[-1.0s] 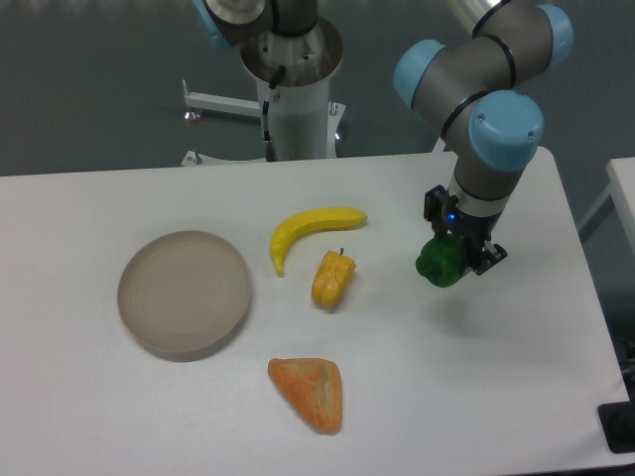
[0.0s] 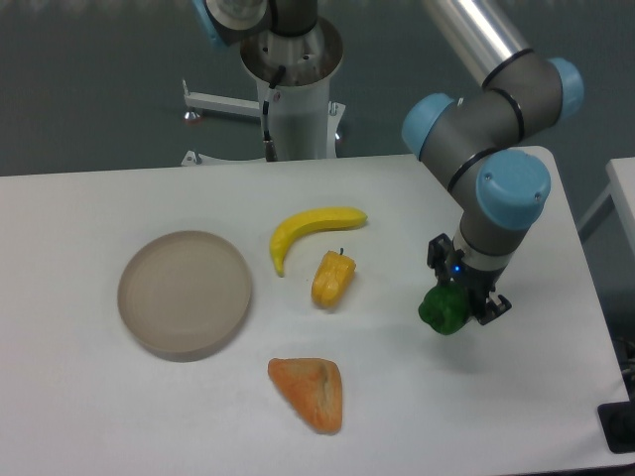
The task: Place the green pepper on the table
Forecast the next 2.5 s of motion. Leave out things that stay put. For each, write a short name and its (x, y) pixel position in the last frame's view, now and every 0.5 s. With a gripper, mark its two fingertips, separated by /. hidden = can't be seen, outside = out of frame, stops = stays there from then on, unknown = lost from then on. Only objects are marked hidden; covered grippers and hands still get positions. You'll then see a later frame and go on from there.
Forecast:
green pepper: (444, 308) (435, 330) (430, 348) (435, 358) stops
gripper: (457, 310)/(451, 303) (456, 316)/(450, 309) (445, 355)/(429, 335) (453, 343)/(417, 301) (460, 258)/(422, 218) (468, 246)/(432, 205)

